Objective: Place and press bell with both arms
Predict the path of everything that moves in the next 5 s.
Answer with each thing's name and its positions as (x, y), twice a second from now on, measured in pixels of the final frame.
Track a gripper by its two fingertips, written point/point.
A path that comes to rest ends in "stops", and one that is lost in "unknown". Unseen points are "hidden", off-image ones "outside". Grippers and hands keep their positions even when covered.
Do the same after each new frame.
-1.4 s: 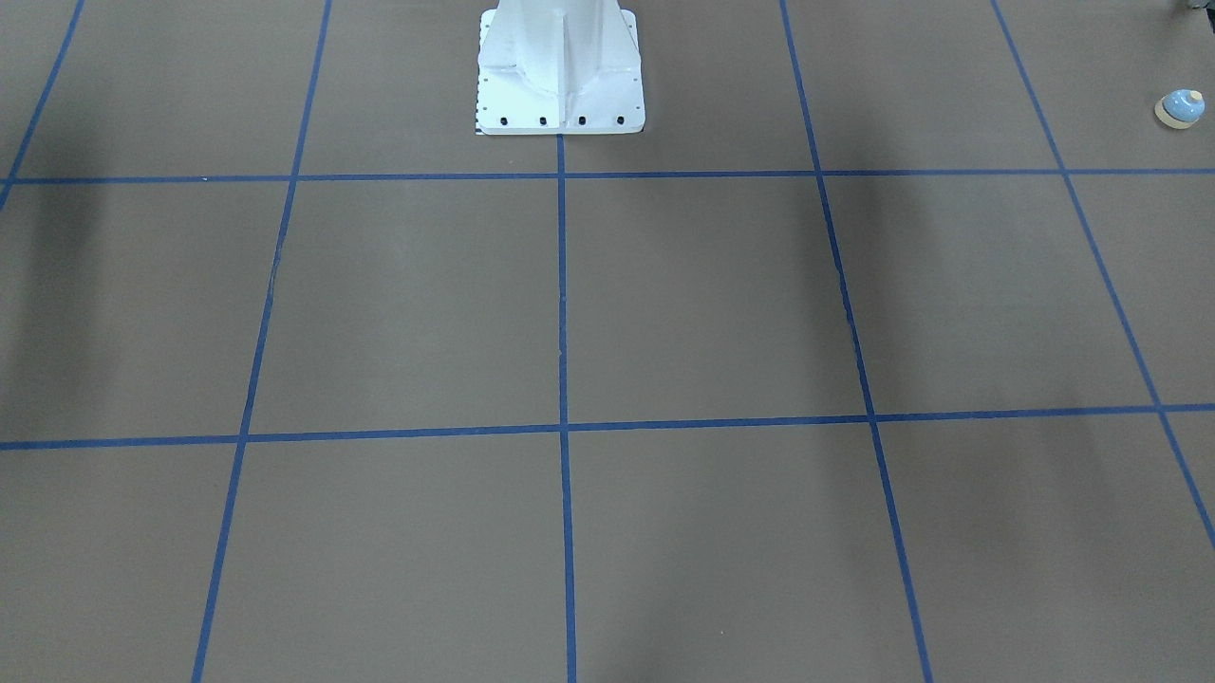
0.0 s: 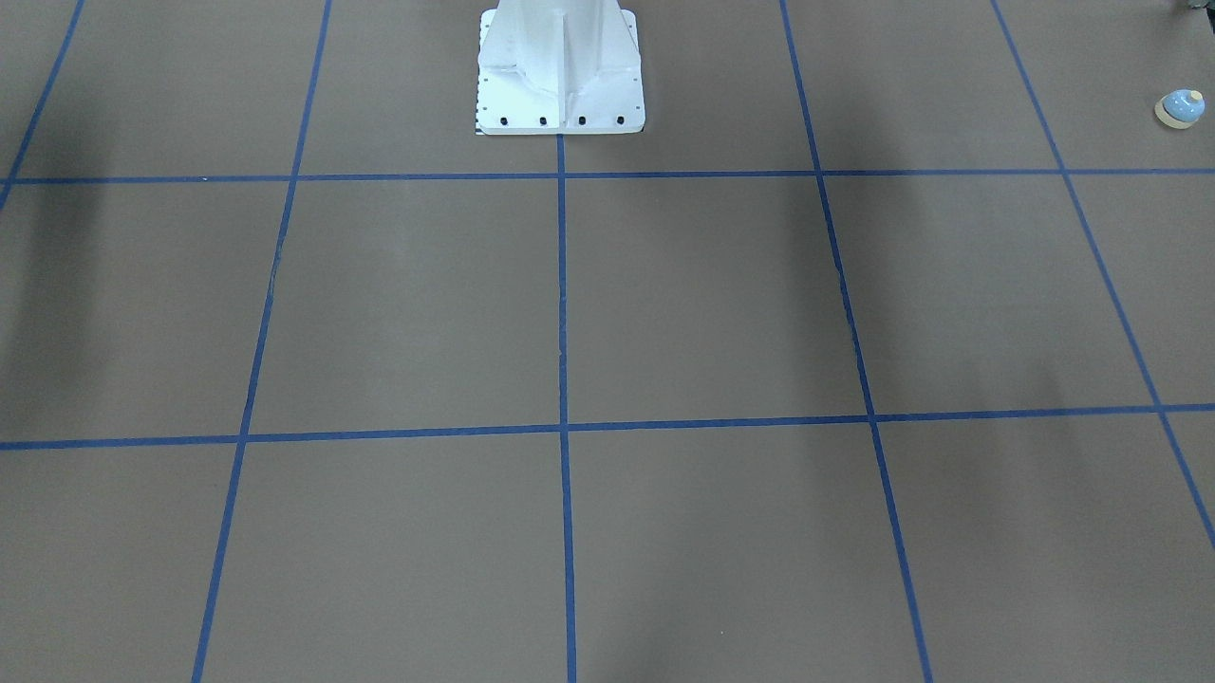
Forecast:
robot's left gripper: outside outside outside/(1206, 187) outside/(1165, 192) outside/(1160, 175) outside/(1162, 175) outside/(1162, 165) (1211, 121)/(1159, 118) (1192, 82)/(1147, 86) (1190, 78)/(1147, 83) (1193, 93)/(1151, 94)

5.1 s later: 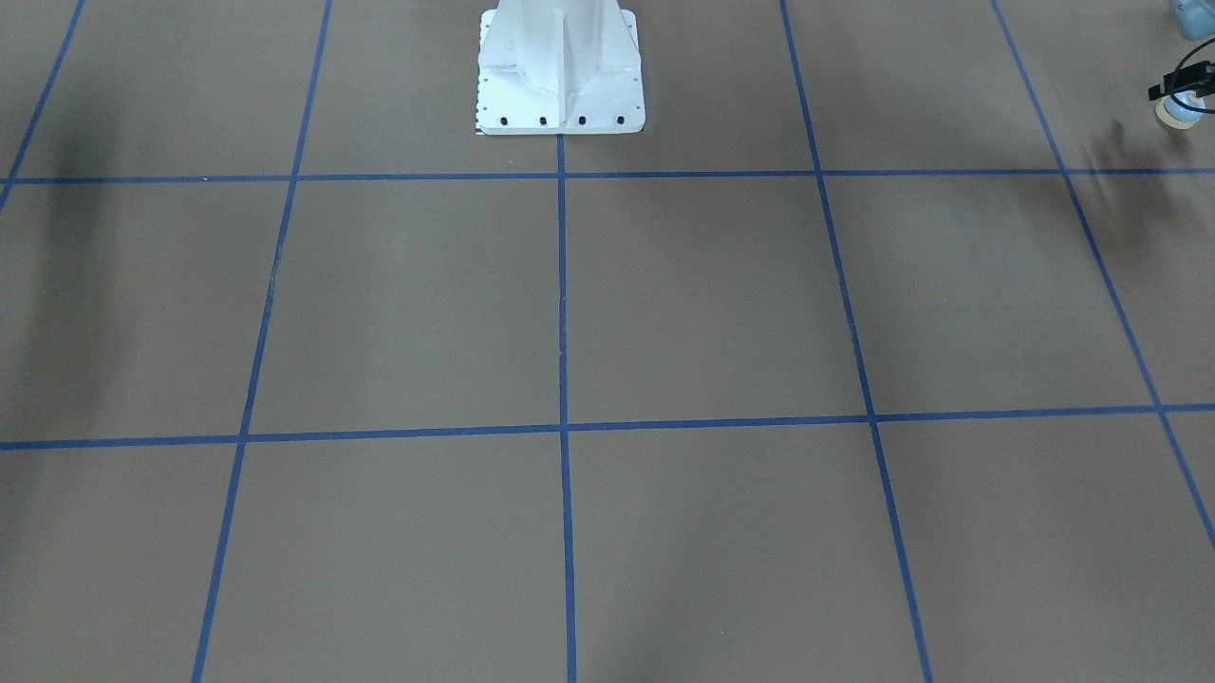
robot's left gripper: (1196, 93)/(1153, 94) (1210, 94)/(1165, 95) outside/(1177, 91) outside/(1180, 103) outside/(1180, 104) outside/(1178, 104) outside/(1171, 114) stops

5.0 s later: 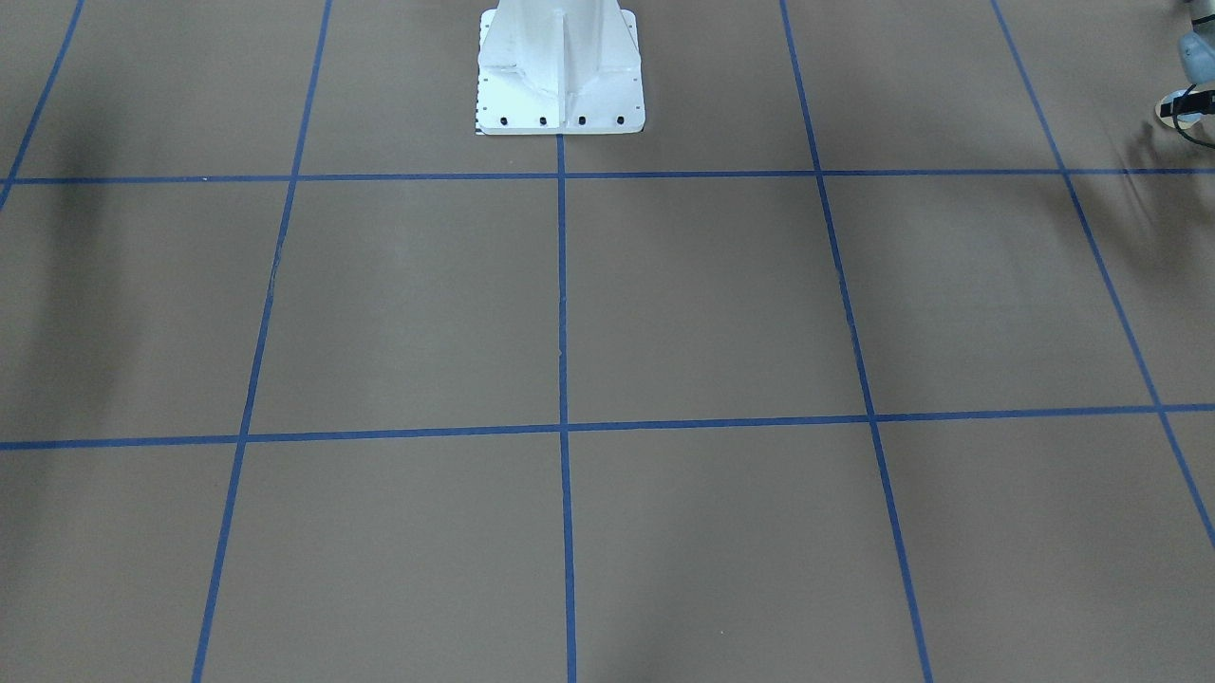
small blue bell: (1179, 108) (1179, 108) (1179, 108) (1180, 111) (1184, 124) (1188, 137) (1092, 197) (973, 244) (810, 263) (647, 282) (571, 291)
robot's left gripper: (1212, 107)/(1166, 108) (1210, 107)/(1165, 109) (1206, 106)/(1162, 108) (1196, 107)/(1164, 109) (1199, 120)/(1167, 119) (1207, 138)/(1171, 137) (1164, 196)/(1120, 197) (966, 234)/(917, 236) (736, 237)/(687, 239) (624, 276)/(578, 280) (594, 282)/(550, 285)

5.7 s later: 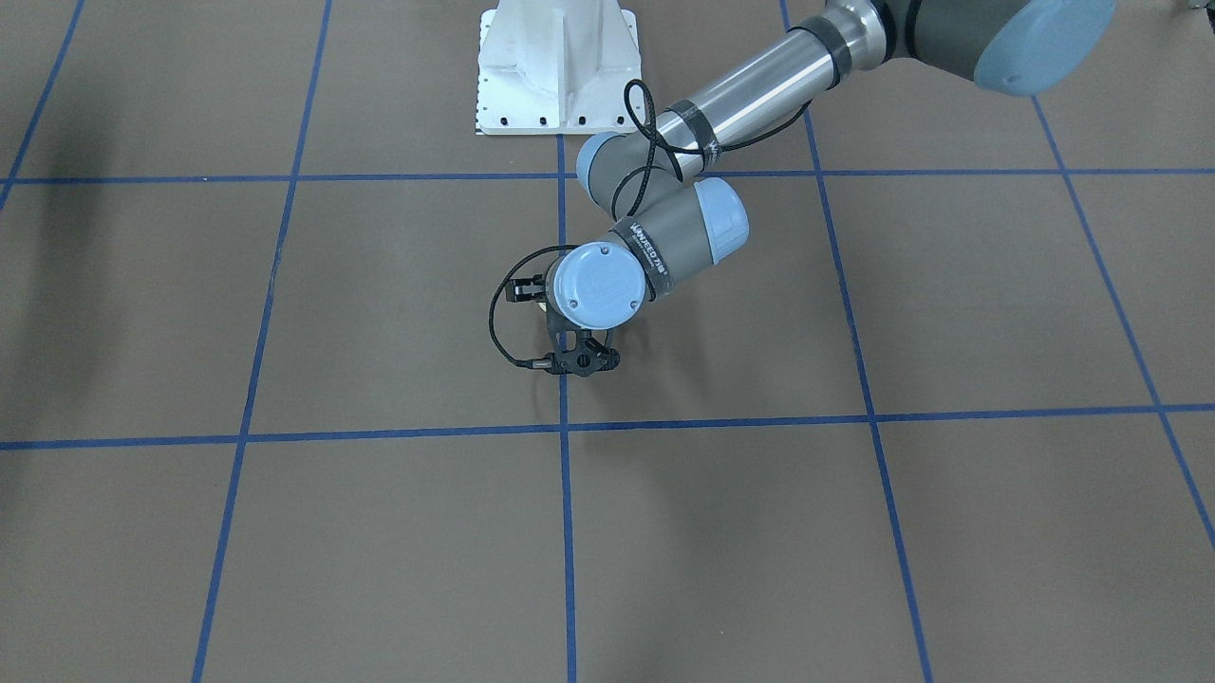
robot's left gripper: (589, 282)/(534, 285) (597, 288)/(533, 290) (729, 267)/(666, 266) (892, 260)/(831, 256) (1055, 263)/(992, 250) (1099, 255)/(1036, 241) (1101, 254)/(1038, 240) (1102, 250)/(1039, 236) (1102, 244)/(1039, 230) (1105, 243)/(1041, 229) (1162, 244)/(1093, 226)
robot's right gripper: outside outside (79, 274)/(3, 290) (316, 285)/(246, 287) (489, 263)/(450, 263) (537, 268)/(537, 268) (547, 268)/(547, 268) (560, 277)/(560, 277) (556, 263)/(556, 263) (453, 254)/(453, 254) (239, 257)/(231, 257)

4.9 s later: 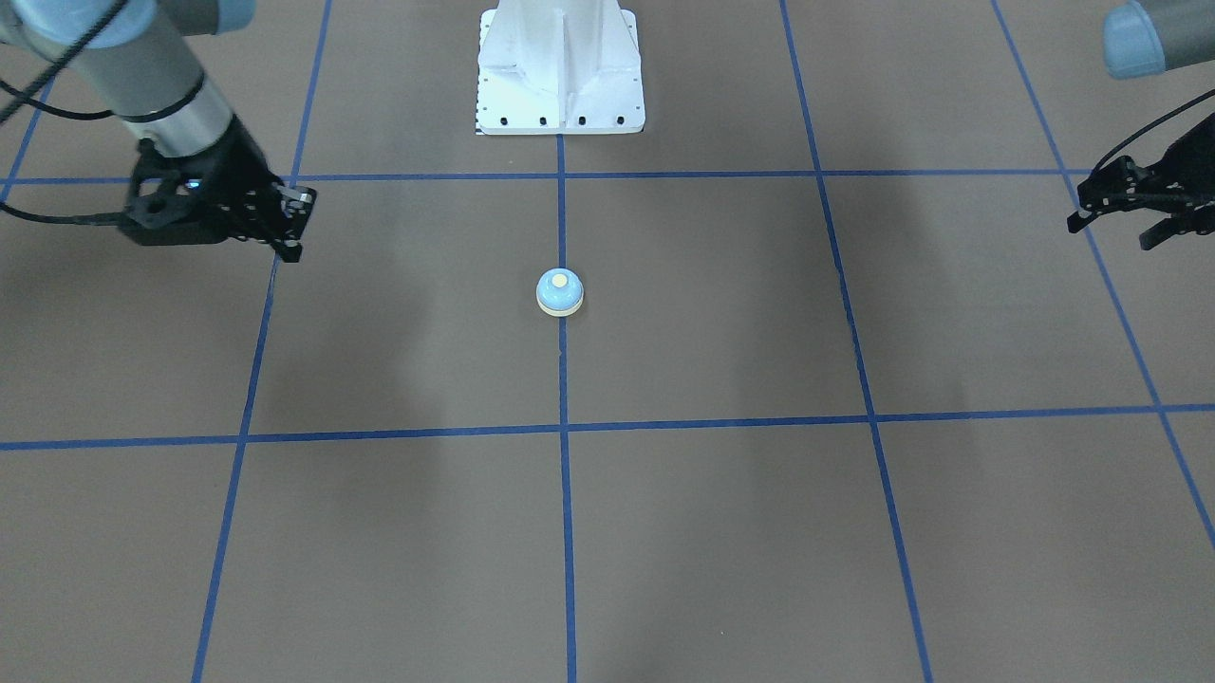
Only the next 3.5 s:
robot's left gripper: (1137, 245)/(1070, 228) outside/(1147, 221) outside/(1172, 216) outside outside outside outside outside
robot's right gripper: (308, 254)/(305, 254) (49, 253)/(21, 256) outside outside outside outside outside outside

